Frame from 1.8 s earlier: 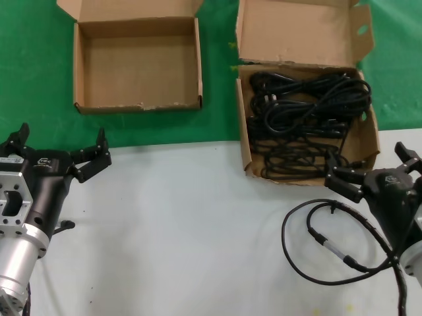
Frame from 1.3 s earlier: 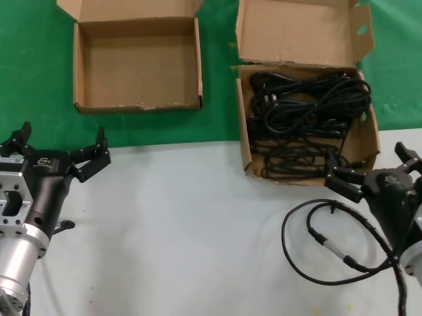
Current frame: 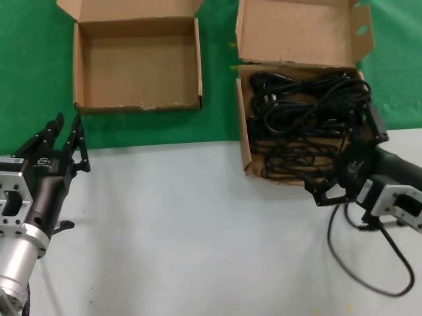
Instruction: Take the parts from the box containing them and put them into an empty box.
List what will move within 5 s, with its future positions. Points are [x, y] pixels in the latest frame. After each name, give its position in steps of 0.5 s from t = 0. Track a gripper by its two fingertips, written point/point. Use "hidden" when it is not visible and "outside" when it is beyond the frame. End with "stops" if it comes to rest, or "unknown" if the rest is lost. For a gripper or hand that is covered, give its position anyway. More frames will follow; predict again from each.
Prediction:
coiled black power cord: [317, 106] [317, 106] [317, 106] [317, 106] [317, 106] [321, 101] [292, 59] [238, 30] [158, 34] [152, 62] [152, 75]
robot's right gripper: [302, 174]/[332, 107] [314, 166]/[313, 100] [314, 149]/[310, 88] [304, 143]/[300, 101] [299, 132]/[297, 109] [300, 118]/[300, 110] [292, 70]/[292, 64] [211, 28]/[210, 21] [144, 42]/[142, 34] [144, 45]/[142, 28] [197, 38]/outside

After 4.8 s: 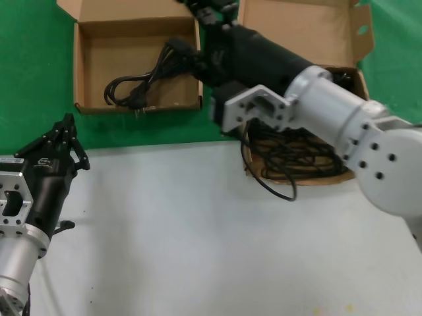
robot's left gripper: [66, 115]/[71, 115] [66, 115]/[71, 115] [66, 115]/[71, 115] [61, 116]/[74, 117] [45, 120]/[85, 122] [31, 125]/[91, 127] [22, 130]/[95, 132] [19, 132]/[93, 134] stops
robot's right gripper: [172, 36]/[171, 3] [229, 39]/outside [251, 67]/outside [253, 79]/outside [262, 92]/[317, 23] [278, 106]/[342, 53] [298, 123]/[367, 88] [321, 144]/[390, 127] [327, 150]/[396, 138] stops

